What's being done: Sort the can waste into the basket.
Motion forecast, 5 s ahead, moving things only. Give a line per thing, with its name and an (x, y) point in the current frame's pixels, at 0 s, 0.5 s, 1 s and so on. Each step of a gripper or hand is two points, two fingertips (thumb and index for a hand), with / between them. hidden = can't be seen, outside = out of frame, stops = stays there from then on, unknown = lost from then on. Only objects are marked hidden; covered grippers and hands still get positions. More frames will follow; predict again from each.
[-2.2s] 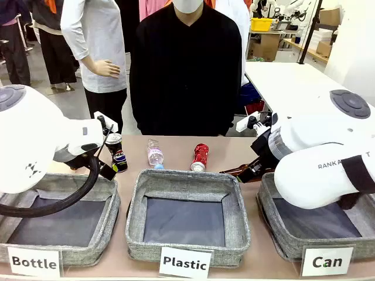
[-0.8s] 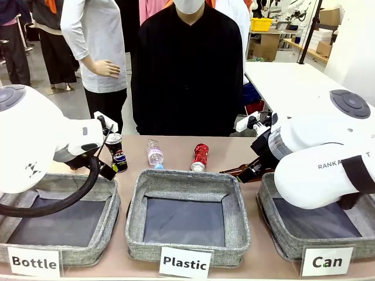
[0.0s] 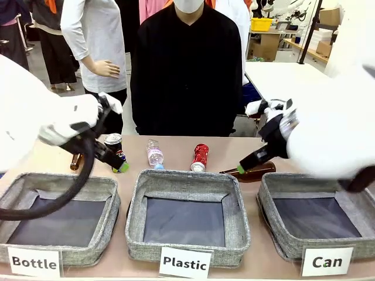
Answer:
brown glass bottle: (81, 150) (81, 150) (81, 150) (81, 150) (81, 150) (81, 150) (81, 150) (75, 143) (70, 176) (72, 205) (78, 211)
hand on the left: outside outside outside outside (125, 135)/(117, 140) (84, 136)/(71, 141) (91, 151)/(71, 152) (88, 141)/(64, 145) (82, 171)/(54, 179) (81, 181)/(58, 193) (87, 158)/(74, 170)
robot's left gripper: (124, 170)/(106, 156) (64, 143)/(63, 144) outside (1, 117)/(10, 142) outside/(7, 146) outside/(8, 146) outside/(7, 146) outside/(7, 146) outside outside outside
robot's right gripper: (260, 161)/(239, 170) (299, 144)/(293, 132) (362, 145)/(371, 121) outside (373, 160)/outside (335, 142)/(322, 122) (279, 130)/(253, 121) (278, 131)/(252, 124) (247, 133)/(221, 126) (223, 148)/(198, 142) (212, 156)/(189, 152)

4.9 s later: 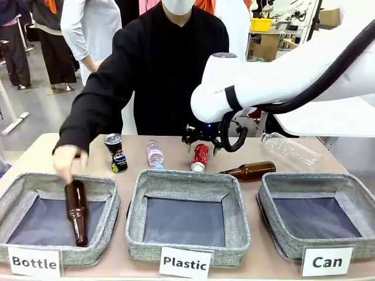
crushed red can: (200, 157) (200, 157) (200, 157) (200, 157) (202, 158) (204, 149) (257, 151) (309, 153) (355, 166) (362, 164) (360, 170)
large clear plastic bottle: (292, 152) (292, 152) (292, 152) (292, 152) (292, 152) (292, 152) (292, 152) (292, 152) (292, 151) (294, 150) (261, 141)
hand on the left: (84, 168)/(69, 182) (100, 116)/(95, 123) outside outside outside outside outside outside outside outside outside
hand on the right: outside outside outside outside outside outside outside (228, 111)/(230, 119) (272, 135)/(287, 138) (273, 141)/(295, 140) (241, 131)/(266, 131)
robot's left gripper: outside outside (4, 170)/(4, 190) stops
robot's right gripper: (213, 155)/(189, 151) (212, 159)/(189, 156) (212, 159)/(190, 157) (202, 162)/(202, 162) (204, 162)/(201, 162) (205, 154)/(205, 154) (223, 133)/(223, 133) (290, 164)/(290, 164) (352, 190)/(352, 190) (355, 179)/(356, 179) (349, 170)/(360, 190)

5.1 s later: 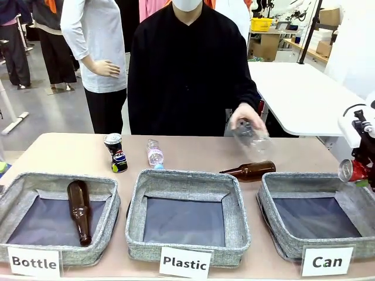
crushed red can: (359, 171) (332, 217) (326, 219) stops
large clear plastic bottle: (253, 139) (202, 165) (184, 204) (189, 214) (190, 219) stops
hand on the left: outside outside outside outside outside outside outside outside (164, 126)/(162, 133) (164, 139)/(158, 145) (164, 155)/(153, 160)
hand on the right: (233, 129)/(258, 129) (196, 146)/(208, 151) (182, 171)/(186, 181) (195, 138)/(193, 148) (207, 133)/(208, 137) outside outside outside outside outside outside
robot's left gripper: (4, 169)/(4, 189) (4, 169)/(4, 189) (4, 169)/(4, 189) (4, 169)/(4, 189) (4, 169)/(4, 189) (4, 169)/(4, 189) (4, 169)/(4, 189) (9, 168)/(9, 186) (54, 124)/(55, 127) (73, 133)/(71, 124) (71, 137)/(71, 127)
robot's right gripper: (349, 176)/(355, 187) (347, 168)/(360, 193) (337, 173)/(348, 196) (342, 154)/(361, 148) (338, 126)/(358, 93) (335, 128)/(356, 95) stops

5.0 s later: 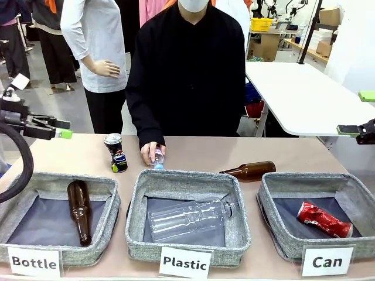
brown glass bottle: (80, 211) (80, 211) (80, 211) (80, 211) (80, 211) (80, 211) (80, 211) (83, 210) (86, 210) (88, 210) (90, 211)
small plastic bottle with blue cap: (155, 155) (160, 162) (165, 170) (170, 193) (168, 200) stops
hand on the left: (164, 155)/(153, 160) (169, 159)/(165, 166) (173, 163)/(178, 172) (179, 175)/(182, 184) (175, 136)/(174, 145) (161, 123)/(158, 129) outside outside outside outside outside
robot's left gripper: (71, 137)/(71, 127) (76, 155)/(80, 143) (22, 127)/(34, 116) outside/(7, 116) (29, 133)/(34, 121) (71, 139)/(71, 126) (95, 157)/(95, 143) (104, 172)/(105, 157) (113, 169)/(112, 156) (120, 161)/(118, 149) (126, 154)/(126, 153)

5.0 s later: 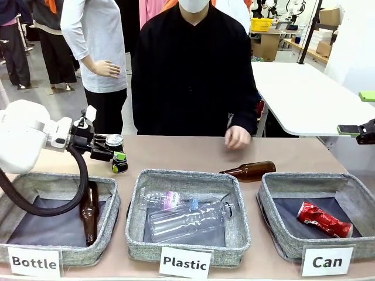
crushed black Pepsi can: (117, 153) (118, 155) (92, 137) (62, 129) (28, 138) hidden hidden hidden hidden hidden hidden
brown glass bottle: (250, 172) (251, 172) (239, 155) (219, 137) (186, 119) (132, 152) (71, 198) (61, 211) stops
hand on the left: outside outside outside (173, 124)/(173, 132) (182, 111)/(180, 127) (138, 145)/(125, 159) (82, 190)/(54, 200) (65, 189)/(50, 198) (138, 131)/(134, 137) outside outside
hand on the right: (226, 145)/(230, 147) (247, 164)/(257, 174) (232, 149)/(244, 160) (214, 132)/(224, 143) (188, 112)/(192, 122) (183, 112)/(184, 122) (183, 116)/(183, 127) (181, 117)/(180, 128) (177, 117)/(176, 128) (175, 118)/(174, 129) (174, 119)/(172, 129)
robot's left gripper: (126, 154)/(126, 153) (126, 155)/(125, 153) (119, 147)/(118, 142) (57, 130)/(60, 122) (30, 145)/(34, 135) (37, 141)/(43, 130) outside outside outside outside (150, 117)/(149, 102)
robot's right gripper: (338, 129)/(359, 96) (338, 129)/(359, 96) (338, 129)/(359, 96) (338, 129)/(359, 96) (338, 129)/(359, 96) (338, 129)/(359, 96) (338, 129)/(359, 96) (338, 129)/(359, 96) (338, 129)/(359, 96) (338, 129)/(359, 96) (359, 129)/outside

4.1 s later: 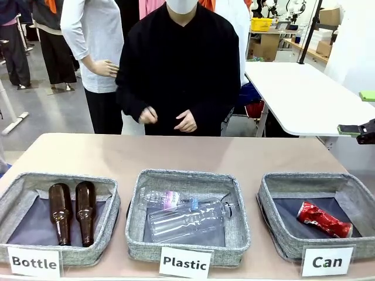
crushed black Pepsi can: hidden hidden hidden (277, 136) (298, 155) (319, 174) (317, 202) (292, 213) (288, 214) stops
robot's left gripper: outside (15, 119)/(21, 106) (182, 124)/(180, 108) (284, 150)/(284, 137) (349, 168)/(346, 154) (340, 196)/(339, 177) (345, 197)/(344, 174) (344, 187)/(342, 159) (334, 153)/(327, 132) (229, 70)/(224, 68) (101, 89)/(109, 99)
robot's right gripper: (338, 129)/(359, 96) (338, 129)/(359, 96) outside outside outside outside outside outside outside outside (322, 127)/(337, 97)

